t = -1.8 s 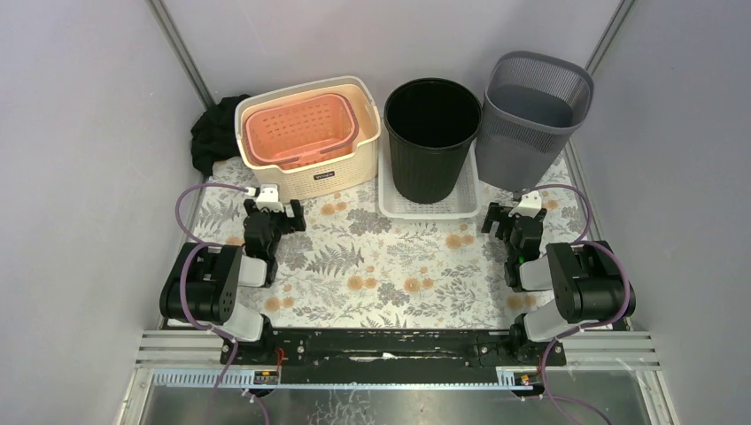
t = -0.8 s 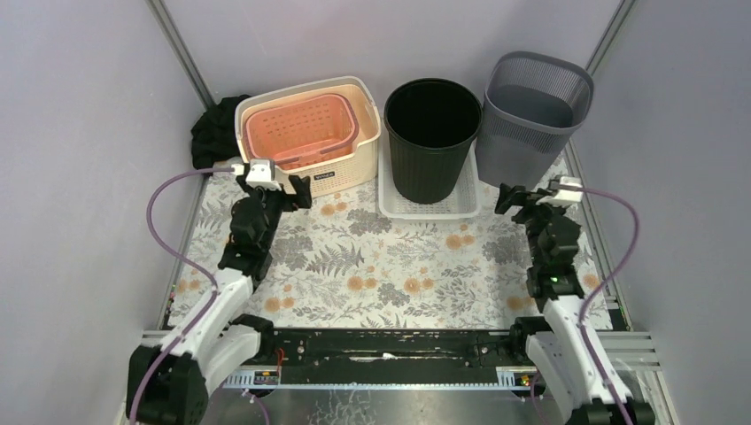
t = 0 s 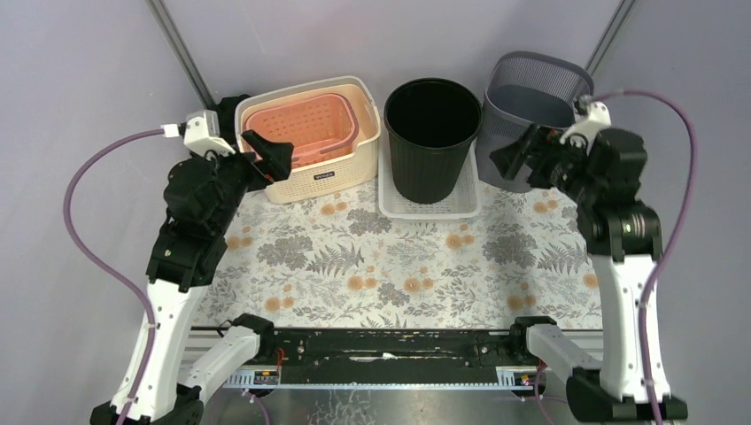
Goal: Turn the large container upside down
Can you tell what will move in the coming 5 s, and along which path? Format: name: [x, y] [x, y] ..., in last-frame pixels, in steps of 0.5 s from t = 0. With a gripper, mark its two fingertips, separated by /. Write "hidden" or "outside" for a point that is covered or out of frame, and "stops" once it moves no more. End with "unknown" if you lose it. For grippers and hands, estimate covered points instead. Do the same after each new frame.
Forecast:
black round bin: [431, 141] [431, 141] [438, 139] [445, 126] [456, 128] [398, 214] [358, 243] [343, 244] [330, 244] [306, 236] [286, 223]
robot's left gripper: [258, 152]/[291, 143] [301, 169]/[330, 163] [314, 193]/[344, 189] [309, 198]/[339, 193] [299, 196]/[330, 190] [262, 204]/[292, 199] [267, 230]/[298, 224] [268, 238]/[300, 229] [265, 239]/[297, 228] [237, 214]/[273, 200] [236, 200]/[273, 186]
robot's right gripper: [493, 153]/[526, 158] [413, 133]/[446, 123] [396, 155]/[420, 142] [407, 137]/[408, 136] [440, 126]/[442, 126] [407, 219]/[407, 219] [380, 215]/[380, 215] [379, 223]/[379, 224] [373, 222]/[373, 223] [340, 217]/[340, 218] [320, 215]/[322, 226]

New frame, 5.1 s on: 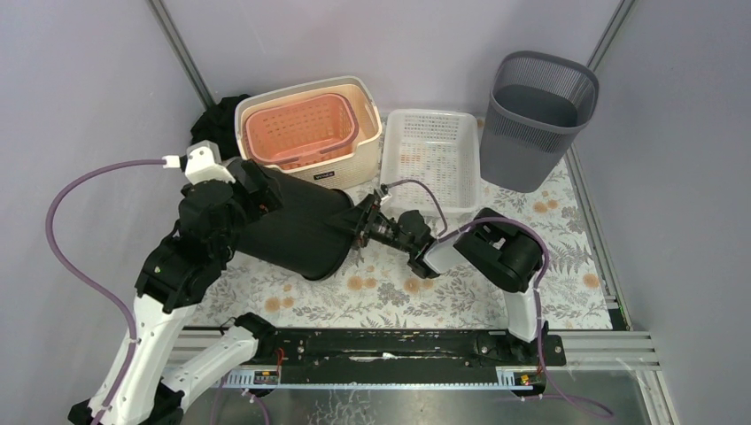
black round bin: [290, 222] [309, 224] [307, 218] [251, 222] [222, 223] stops
white perforated tray: [431, 161] [431, 161] [431, 161] [431, 161] [431, 161] [431, 161] [431, 161] [434, 165] [441, 187] [385, 214] [376, 220]
grey mesh bin: [537, 121] [537, 121] [537, 121] [537, 121] [537, 121] [537, 121] [538, 121] [547, 124] [587, 133] stops
robot's left gripper: [243, 194]/[279, 181] [274, 202]/[308, 192] [269, 190]/[303, 180] [260, 191]/[294, 181] [255, 195]/[290, 186] [272, 196]/[306, 189] [280, 196]/[314, 189] [280, 197]/[314, 190] [278, 197]/[311, 190] [266, 191]/[298, 184] [256, 190]/[288, 183]
robot's right gripper: [325, 221]/[327, 232] [347, 260]/[360, 271] [358, 217]/[374, 226] [297, 219]/[314, 227] [299, 234]/[321, 233] [384, 207]/[407, 187] [410, 218]/[428, 195] [412, 214]/[417, 206] [396, 219]/[400, 215] [365, 211]/[370, 208] [380, 194]/[380, 195]

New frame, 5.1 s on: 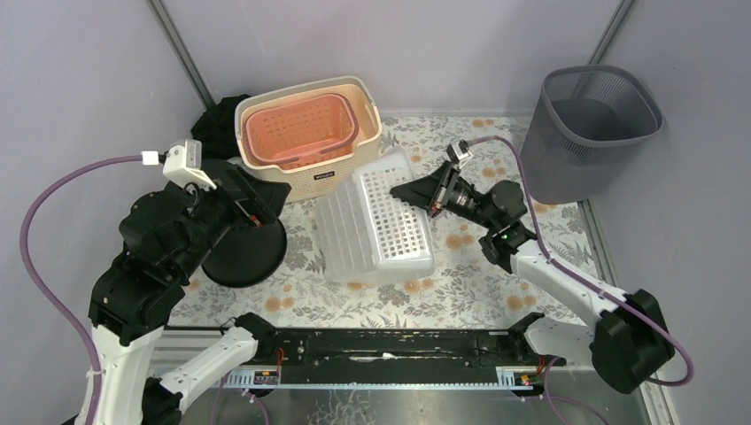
white perforated tray: [375, 221] [374, 239] [374, 245] [368, 255] [366, 258] [378, 258] [410, 236] [425, 184] [418, 146] stops
robot's left gripper: [257, 190]/[289, 183] [267, 196]/[300, 188] [282, 202]/[315, 195] [298, 220]/[329, 214] [301, 237]/[332, 229] [323, 236]/[353, 231] [352, 227]/[383, 224] [393, 202]/[423, 200] [414, 195]/[442, 194] [403, 178]/[430, 175] [405, 181]/[432, 179]
robot's right gripper: [390, 189]/[390, 191] [411, 198]/[409, 202] [426, 212]/[428, 220] [451, 225]/[461, 234] [417, 245]/[434, 242] [400, 302]/[416, 296] [439, 257]/[458, 264] [460, 186]/[476, 197] [461, 127]/[481, 132] [514, 93]/[543, 98] [521, 100]/[549, 105]

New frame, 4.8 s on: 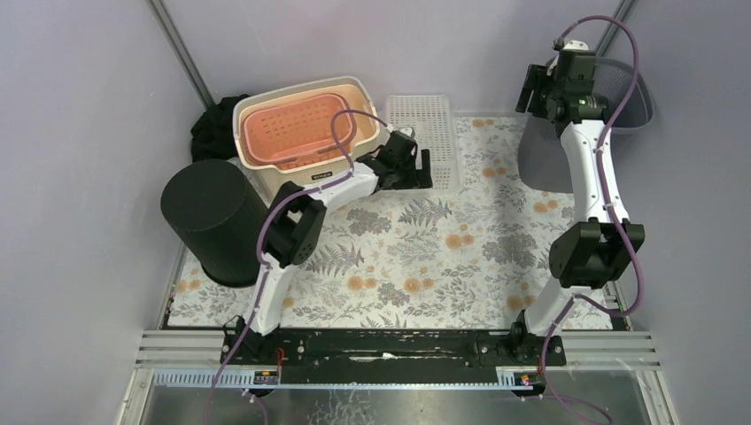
grey mesh bin: [582, 123] [582, 123] [581, 126] [577, 136] [545, 147] [471, 183] [416, 197] [383, 209] [373, 221] [388, 218] [418, 211]
robot's left gripper: [400, 183]/[427, 181] [405, 191]/[433, 190] [394, 202]/[422, 201] [388, 200]/[416, 199] [365, 202]/[393, 200] [338, 215]/[366, 212] [309, 219]/[334, 210] [303, 215]/[327, 202] [303, 214]/[327, 199] [322, 193]/[347, 179] [397, 171]/[422, 164]
robot's right gripper: [521, 103]/[548, 108] [528, 95]/[556, 99] [527, 101]/[553, 104] [542, 109]/[543, 109] [535, 120]/[535, 121] [501, 160]/[501, 160] [468, 170]/[468, 170] [428, 186]/[428, 186] [416, 209]/[416, 213] [425, 213]/[434, 219] [472, 204]/[494, 218]

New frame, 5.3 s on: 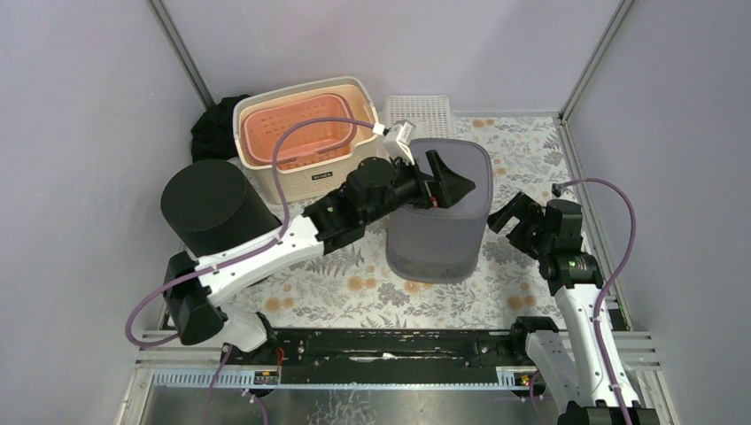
grey mesh bin: [439, 211] [439, 212] [439, 212] [462, 208] [517, 197] [529, 183] [532, 152] [536, 118] [540, 106] stops
salmon pink basket: [299, 136] [299, 136] [299, 136] [299, 136] [299, 136] [299, 136] [299, 136] [299, 136] [298, 136] [293, 135] [289, 125]
robot's left gripper: [444, 181]/[471, 180] [448, 173]/[475, 180] [353, 214]/[384, 216] [374, 241]/[404, 248] [441, 206]/[471, 212] [409, 184]/[439, 187] [347, 172]/[379, 169] [325, 135]/[356, 127] [324, 129]/[354, 122] [334, 129]/[337, 129] [318, 96]/[324, 94]
robot's right gripper: [487, 218]/[513, 235] [491, 225]/[520, 237] [484, 245]/[512, 253] [483, 245]/[511, 255] [492, 245]/[520, 259] [491, 244]/[514, 269] [495, 189]/[516, 214] [486, 169]/[507, 190] [489, 161]/[511, 180] [475, 174]/[499, 189] [472, 174]/[497, 188]

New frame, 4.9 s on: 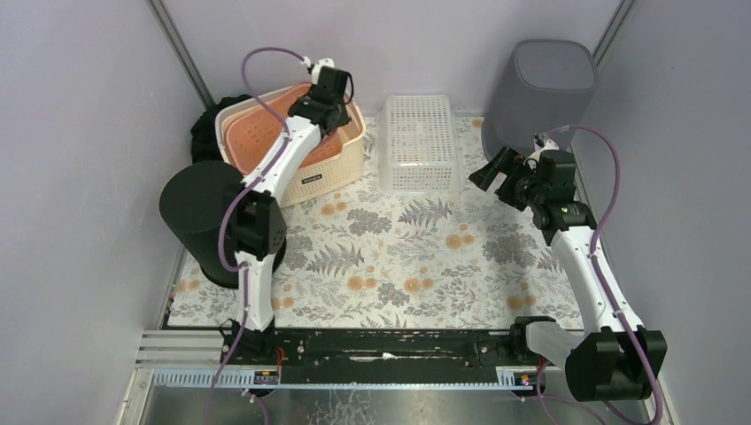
salmon pink basket: [284, 133] [304, 102] [381, 157] [460, 199] [455, 220] [441, 222] [440, 226] [457, 237] [511, 222] [537, 214] [539, 212]
robot's left gripper: [326, 117]/[331, 115] [297, 58]/[303, 55] [366, 138]/[366, 135] [431, 178]/[429, 175] [417, 202]/[413, 198] [379, 228]/[377, 219] [373, 229]/[386, 220] [386, 258]/[404, 252] [450, 223]/[469, 220] [449, 201]/[472, 199] [349, 128]/[380, 121]
robot's right gripper: [471, 176]/[496, 190] [481, 165]/[508, 177] [513, 161]/[549, 172] [518, 168]/[557, 180] [511, 174]/[549, 185] [493, 189]/[527, 199] [481, 195]/[511, 204] [481, 201]/[512, 209] [491, 208]/[525, 217] [506, 220]/[541, 236] [510, 223]/[538, 245]

